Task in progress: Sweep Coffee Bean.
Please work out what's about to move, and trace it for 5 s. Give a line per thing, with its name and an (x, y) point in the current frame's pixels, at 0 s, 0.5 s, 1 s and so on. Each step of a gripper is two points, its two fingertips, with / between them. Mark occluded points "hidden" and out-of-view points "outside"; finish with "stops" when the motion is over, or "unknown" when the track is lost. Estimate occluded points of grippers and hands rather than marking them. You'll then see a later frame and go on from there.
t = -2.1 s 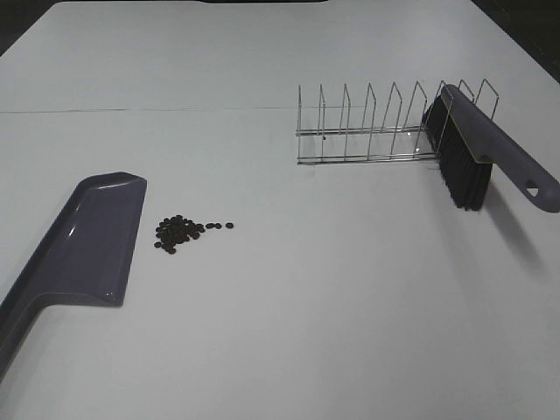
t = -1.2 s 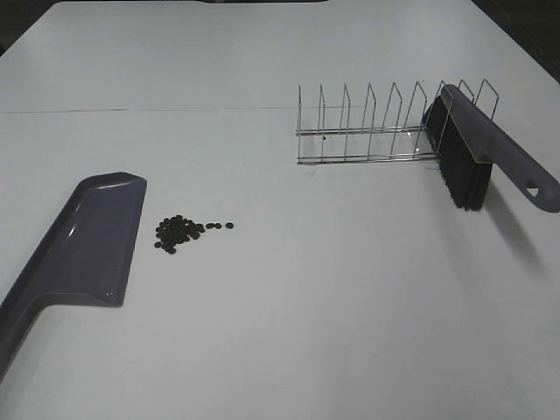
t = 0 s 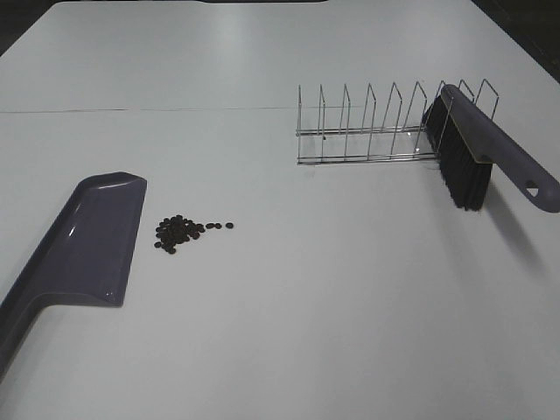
dark purple dustpan: (72, 261) (72, 261) (72, 261) (72, 261) (72, 261) (72, 261) (72, 261) (62, 259) stops
left gripper: outside outside outside (18, 311)/(0, 307) (58, 331)/(0, 331) (49, 334)/(4, 332) (40, 336)/(7, 333) (26, 336)/(1, 333) stops
right gripper: outside outside outside outside outside outside outside outside outside (536, 62)/(558, 60) (501, 70)/(548, 65)

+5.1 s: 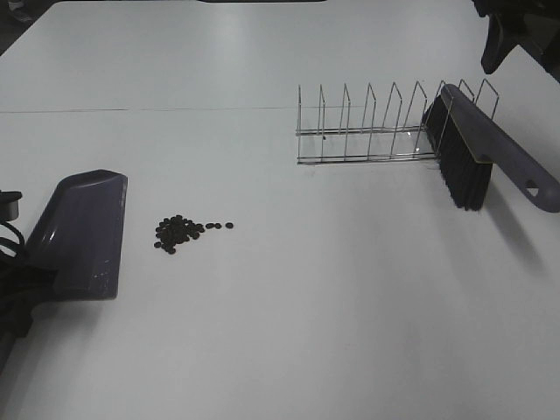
dark purple dustpan: (59, 259) (59, 259) (59, 259) (55, 252) (50, 246) (47, 240) (62, 248) (72, 253) (82, 257) (86, 259) (87, 260)
purple brush with black bristles: (481, 149) (481, 149) (481, 149) (504, 159) (526, 170) (542, 181) (473, 206) (381, 219) (303, 241) (237, 240) (181, 231)
pile of dark coffee beans: (181, 232) (181, 232) (181, 232) (181, 232) (181, 232) (181, 232) (181, 232) (181, 232) (181, 232) (161, 236) (147, 239)
left gripper: (23, 337)/(0, 333) (23, 337)/(0, 333) (23, 337)/(0, 333) (15, 326)/(0, 321) (7, 315)/(0, 309) (0, 305)/(0, 298) (5, 313)/(0, 306) (11, 318)/(0, 311) (24, 325)/(0, 318) (28, 329)/(3, 322) (31, 332)/(4, 325)
right gripper: (487, 73)/(543, 67) (460, 103)/(511, 100) (449, 125)/(488, 123) (471, 139)/(508, 134) (494, 152)/(528, 146) (509, 166)/(541, 159) (429, 190)/(457, 181) (333, 203)/(358, 193) (261, 225)/(288, 214) (203, 219)/(230, 210) (155, 202)/(183, 197)

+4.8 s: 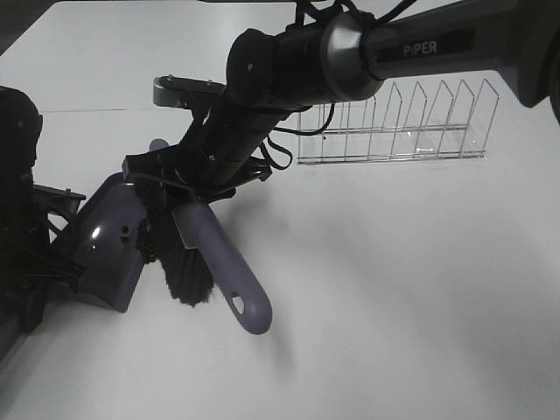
purple brush with black bristles: (198, 236) (160, 221) (165, 184) (202, 199) (239, 214) (252, 231) (216, 255) (169, 249) (144, 229) (186, 225) (227, 221)
pile of dark coffee beans: (147, 239) hidden (141, 247) (140, 246) (140, 245) (139, 244) (139, 244) (128, 240) (98, 230) (100, 229) (103, 229)
right gripper: (168, 213)/(196, 205) (137, 186)/(164, 183) (136, 150)/(164, 147) (168, 172)/(196, 165) (201, 193)/(229, 184) (211, 214)/(239, 204) (176, 235)/(204, 226) (140, 217)/(169, 213) (123, 196)/(150, 193) (158, 199)/(184, 193) (192, 201)/(219, 192)

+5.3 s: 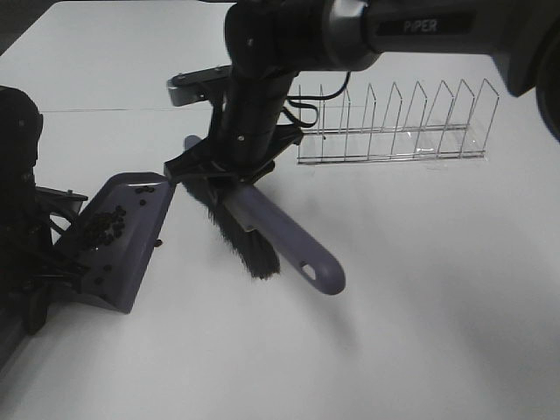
dark purple dustpan: (87, 262) (87, 262) (87, 262) (87, 264) (81, 258) (63, 235) (61, 221) (60, 208) (58, 201) stops
purple brush with black bristles: (255, 218) (161, 234) (218, 144) (323, 109) (430, 97) (507, 126) (511, 152) (515, 178) (505, 183) (488, 163) (485, 146)
pile of dark coffee beans: (104, 228) (102, 230) (103, 230) (101, 231) (92, 224) (71, 202) (71, 188) (72, 174) (70, 168) stops
left gripper: (32, 333)/(6, 326) (33, 335)/(7, 327) (33, 335)/(7, 327) (41, 336)/(10, 329) (44, 330)/(10, 323) (35, 305)/(2, 300) (33, 291)/(1, 286) (31, 278)/(0, 272) (27, 271)/(0, 266) stops
right gripper: (215, 203)/(242, 192) (135, 208)/(164, 202) (191, 116)/(220, 110) (281, 88)/(314, 75) (376, 84)/(411, 67) (457, 113)/(489, 100) (467, 137)/(497, 126) (477, 161)/(505, 153) (472, 167)/(498, 160) (460, 148)/(486, 142) (458, 132)/(482, 126)

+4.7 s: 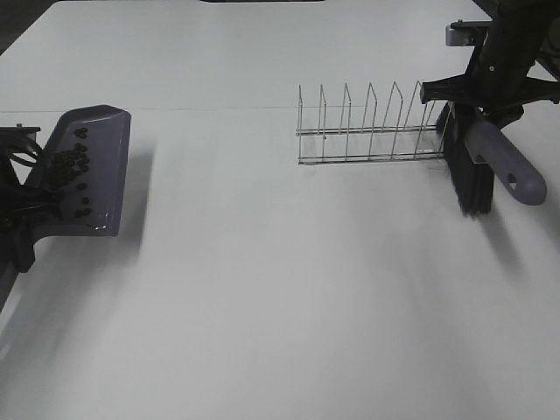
dark purple dustpan: (57, 201) (58, 200) (58, 199) (57, 201) (56, 202) (56, 203) (57, 205) (59, 207) (70, 207) (86, 207) (112, 221)
purple brush with black bristles: (485, 155) (485, 141) (489, 135) (490, 130) (486, 134) (482, 143) stops
pile of dark coffee beans: (69, 169) (70, 166) (70, 166) (70, 168) (69, 171) (69, 172) (70, 174) (71, 175) (80, 172) (94, 168) (118, 180)
left gripper: (24, 271)/(0, 266) (27, 269)/(0, 264) (27, 269)/(0, 263) (26, 270)/(0, 265) (24, 272)/(0, 267) (25, 273)/(0, 268) (25, 275)/(0, 270) (28, 276)/(0, 270) (41, 274)/(9, 269) (61, 270)/(24, 267) (92, 281)/(56, 279)
right gripper: (458, 140)/(483, 134) (458, 128)/(482, 122) (460, 123)/(484, 118) (461, 119)/(485, 113) (459, 118)/(484, 113) (457, 122)/(490, 119) (456, 124)/(504, 121) (474, 84)/(533, 80) (509, 72)/(554, 69) (547, 105)/(558, 102) outside

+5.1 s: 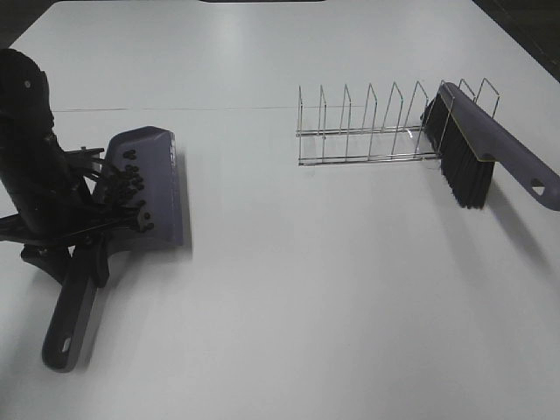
dark purple dustpan: (121, 226) (130, 231) stops
pile of dark coffee beans: (126, 186) (134, 193) stops
left gripper: (101, 286)/(66, 284) (109, 289)/(74, 287) (118, 268)/(67, 271) (127, 247)/(59, 254) (102, 210)/(32, 214) (24, 221)/(5, 224) outside outside outside outside outside

